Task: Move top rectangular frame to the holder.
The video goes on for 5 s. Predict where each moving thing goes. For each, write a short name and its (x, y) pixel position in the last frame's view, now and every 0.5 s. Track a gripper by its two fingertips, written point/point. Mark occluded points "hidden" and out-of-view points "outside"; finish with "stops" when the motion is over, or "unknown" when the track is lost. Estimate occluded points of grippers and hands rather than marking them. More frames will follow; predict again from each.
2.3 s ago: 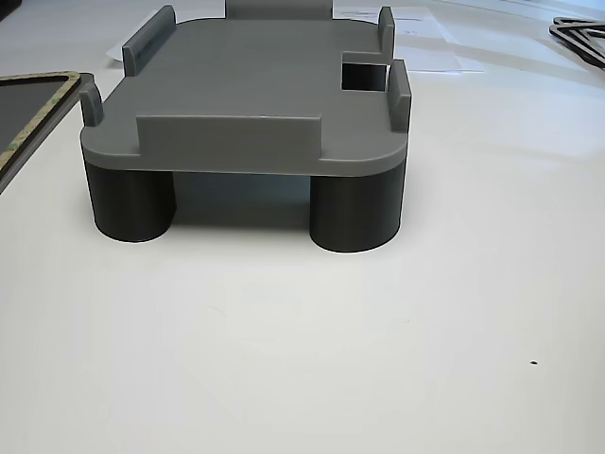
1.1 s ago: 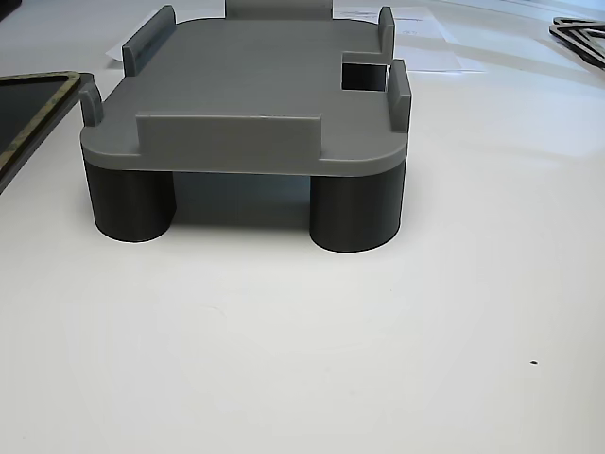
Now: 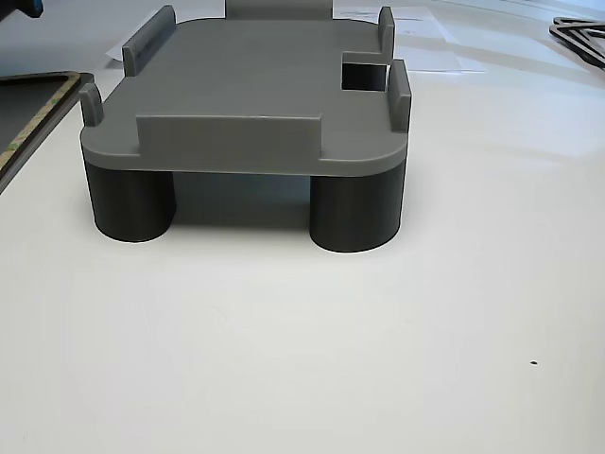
rectangular frame with tan tape: (26, 113) (26, 113) (26, 113) (26, 113) (26, 113) (26, 113) (33, 86) hidden hidden hidden hidden
black robot gripper: (35, 17)/(72, 0) (40, 65)/(80, 56) (38, 84)/(79, 78) (36, 95)/(75, 91) (36, 100)/(68, 97) (38, 103)/(61, 102) (57, 76)/(75, 75) outside outside outside outside

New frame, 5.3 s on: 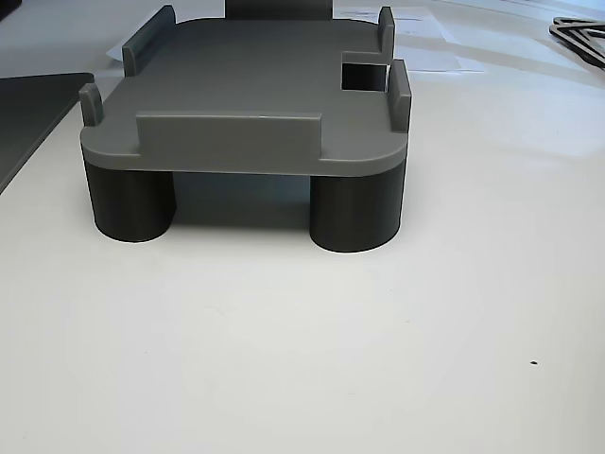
rectangular frame with tan tape: hidden hidden (203, 11) (216, 20) (238, 33) (259, 47) (255, 49) (252, 53) (252, 61) (252, 70) (252, 72)
black robot gripper: outside outside (123, 33)/(147, 26) (122, 45)/(147, 37) (122, 64)/(145, 56) (121, 83)/(144, 74) (117, 86)/(141, 77) (113, 86)/(141, 75) (105, 69)/(156, 55) (97, 52)/(172, 35) outside

